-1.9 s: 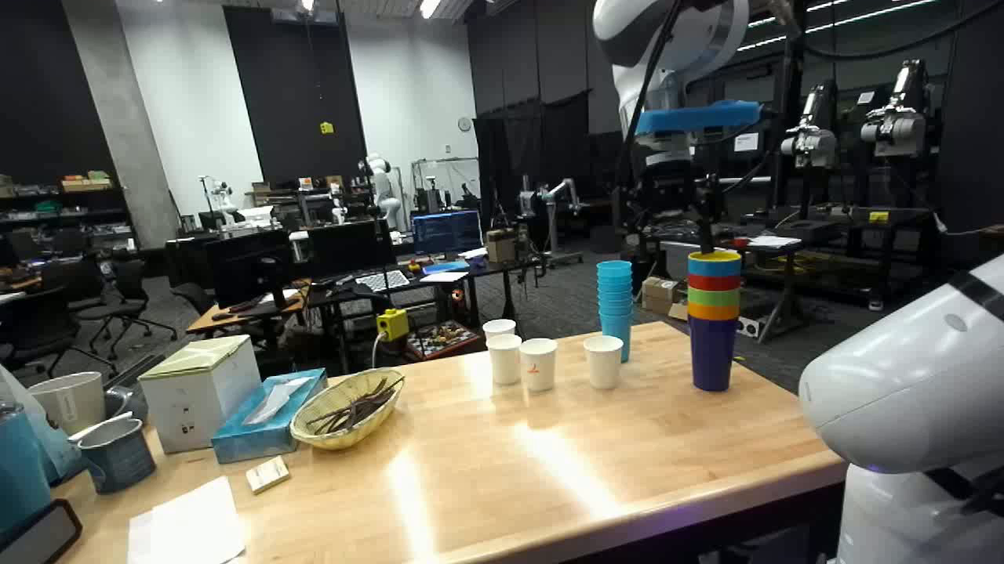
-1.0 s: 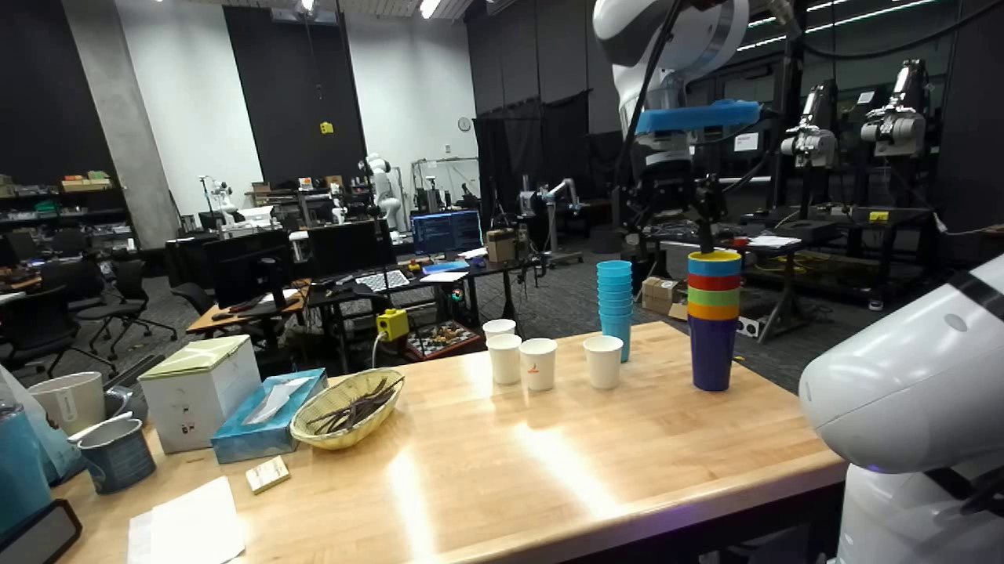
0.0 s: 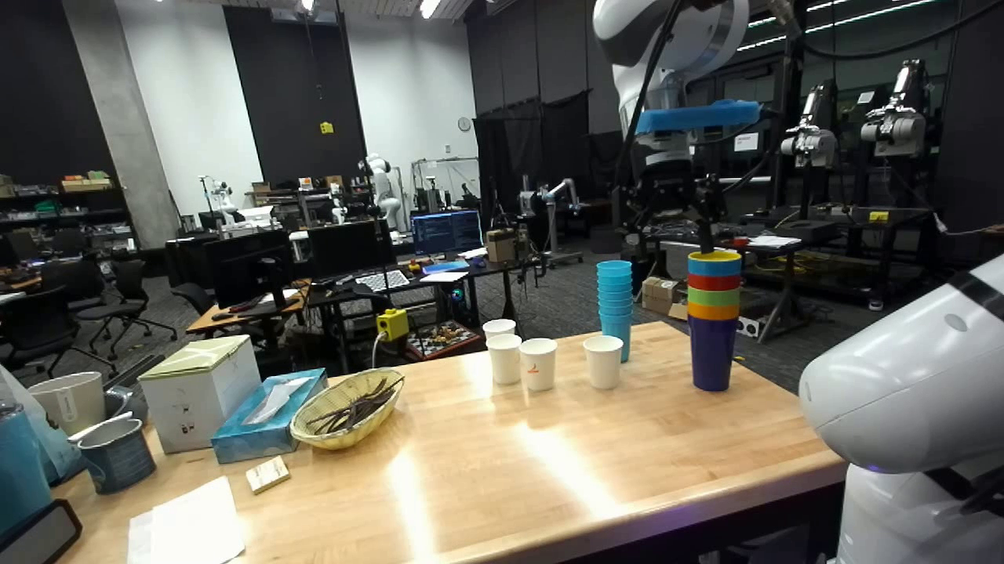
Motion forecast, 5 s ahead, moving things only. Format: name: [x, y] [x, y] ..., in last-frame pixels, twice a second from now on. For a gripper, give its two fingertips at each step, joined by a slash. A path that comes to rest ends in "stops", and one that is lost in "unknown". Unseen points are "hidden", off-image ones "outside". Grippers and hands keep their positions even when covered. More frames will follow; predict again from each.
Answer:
gripper: [705, 256]/[646, 263] [705, 256]/[646, 263] [705, 256]/[646, 263] [701, 257]/[643, 265] [668, 269]/[616, 275] [651, 273]/[603, 280] [645, 269]/[600, 279] [635, 269]/[590, 276] [634, 269]/[590, 278] [651, 256]/[617, 278] [649, 253]/[617, 275]

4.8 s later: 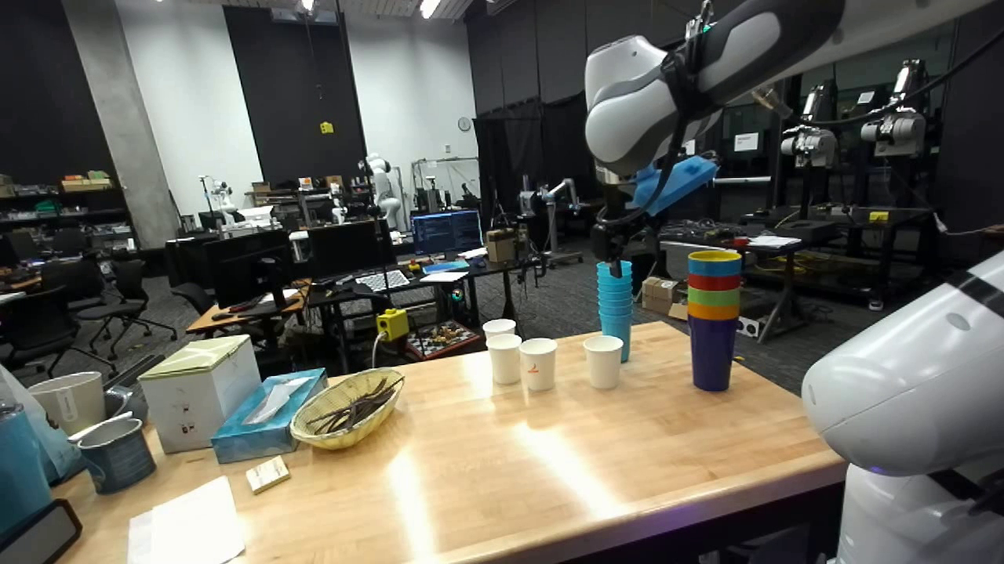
gripper: [651, 254]/[618, 276] [643, 250]/[610, 272] [641, 247]/[609, 270] [636, 273]/[605, 292] [621, 320]/[590, 334] [603, 329]/[572, 342] [598, 348]/[567, 362] [598, 366]/[567, 382] [585, 364]/[569, 372] [576, 364]/[575, 365] [574, 359]/[573, 360]

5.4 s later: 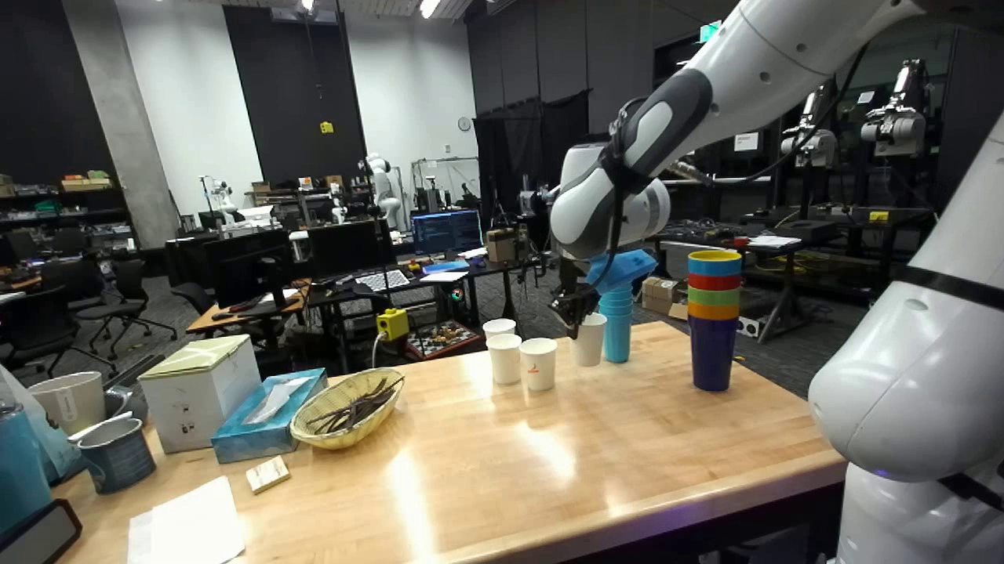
plain white paper cup: [588, 340] [579, 313] [560, 307] [543, 315] [536, 321] [536, 327] [542, 334] [546, 341] [546, 342] [544, 335] [542, 320]
gripper: [573, 338]/[572, 338] [567, 310]/[566, 311] [547, 306]/[546, 307] [530, 315]/[529, 315] [523, 320]/[522, 320] [523, 325]/[522, 326] [530, 331]/[529, 332] [535, 342]/[534, 342] [535, 343]/[534, 343] [532, 335]/[531, 336] [530, 319]/[529, 319]

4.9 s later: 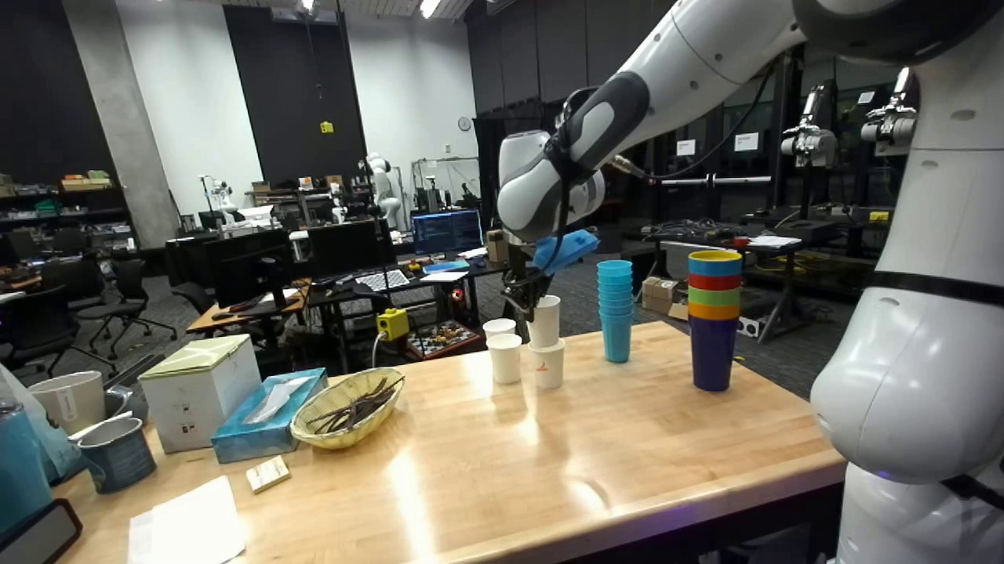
plain white paper cup: [543, 321] [539, 309] [531, 298] [519, 290] [510, 290] [504, 290] [499, 292] [497, 297] [497, 302] [498, 314] [500, 326]
gripper: [531, 320]/[530, 321] [526, 308]/[525, 308] [518, 296]/[517, 297] [506, 288]/[505, 289] [497, 290]/[496, 290] [492, 290]/[491, 291] [487, 289]/[486, 290] [487, 296]/[486, 297] [486, 300]/[485, 301] stops

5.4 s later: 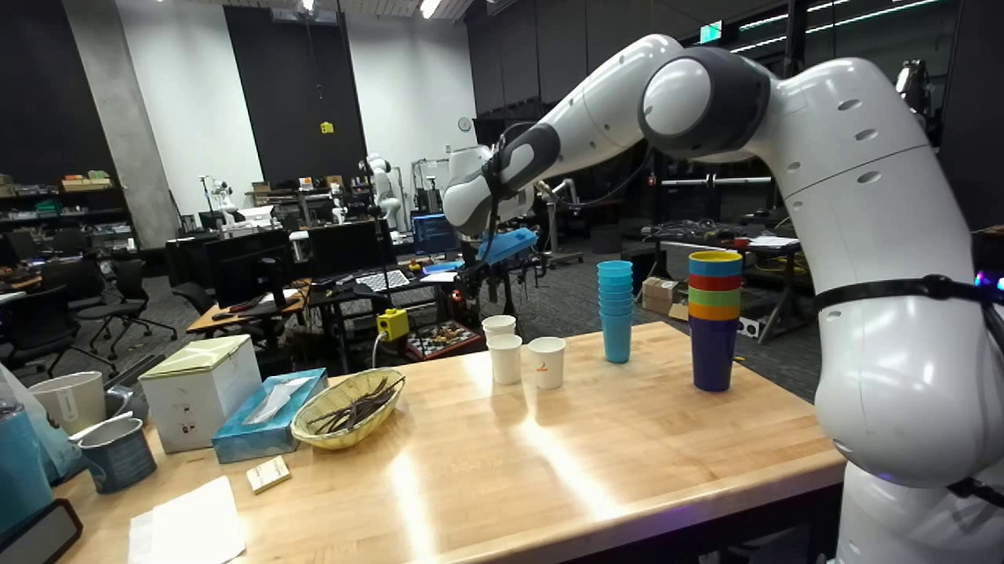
gripper: [493, 302]/[478, 310] [505, 291]/[478, 307] [526, 279]/[498, 295] [555, 285]/[526, 300] [573, 303]/[542, 316] [578, 321]/[546, 333] [581, 329]/[549, 341] [581, 331]/[550, 343] [577, 342]/[550, 353] [565, 345]/[555, 349] [557, 342]/[556, 343]

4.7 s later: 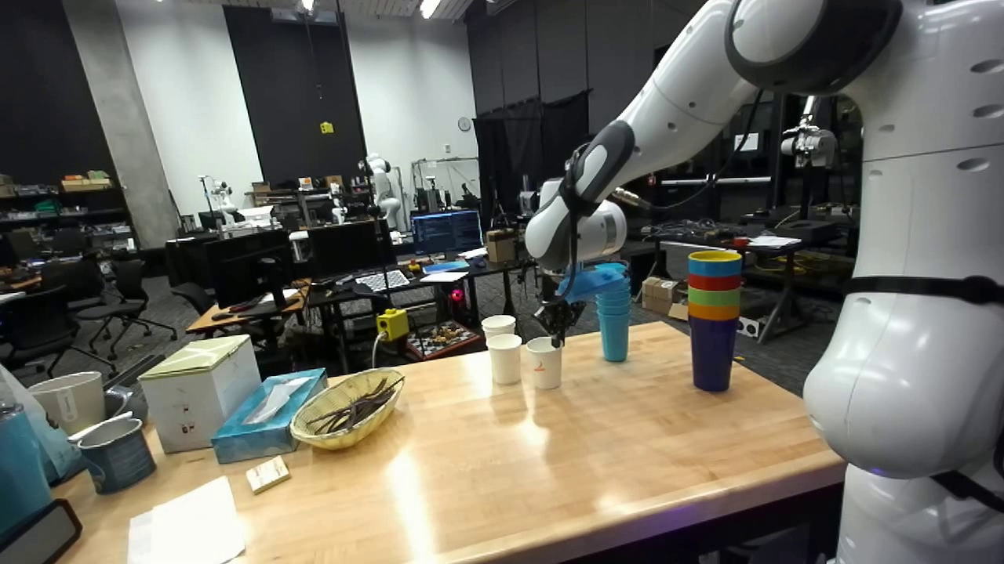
white paper cup with orange logo: [544, 362] [546, 358] [543, 349] [531, 330] [521, 322] [511, 314] [503, 307] [497, 302] [491, 296] [492, 304] [496, 318]
gripper: [560, 346]/[556, 347] [557, 341]/[556, 341] [556, 334]/[555, 335] [542, 314]/[541, 314] [529, 296]/[528, 296] [520, 292]/[519, 293] [505, 288]/[504, 288] [497, 276]/[496, 277] [496, 277]/[495, 277] [504, 280]/[503, 280] [504, 289]/[503, 289]

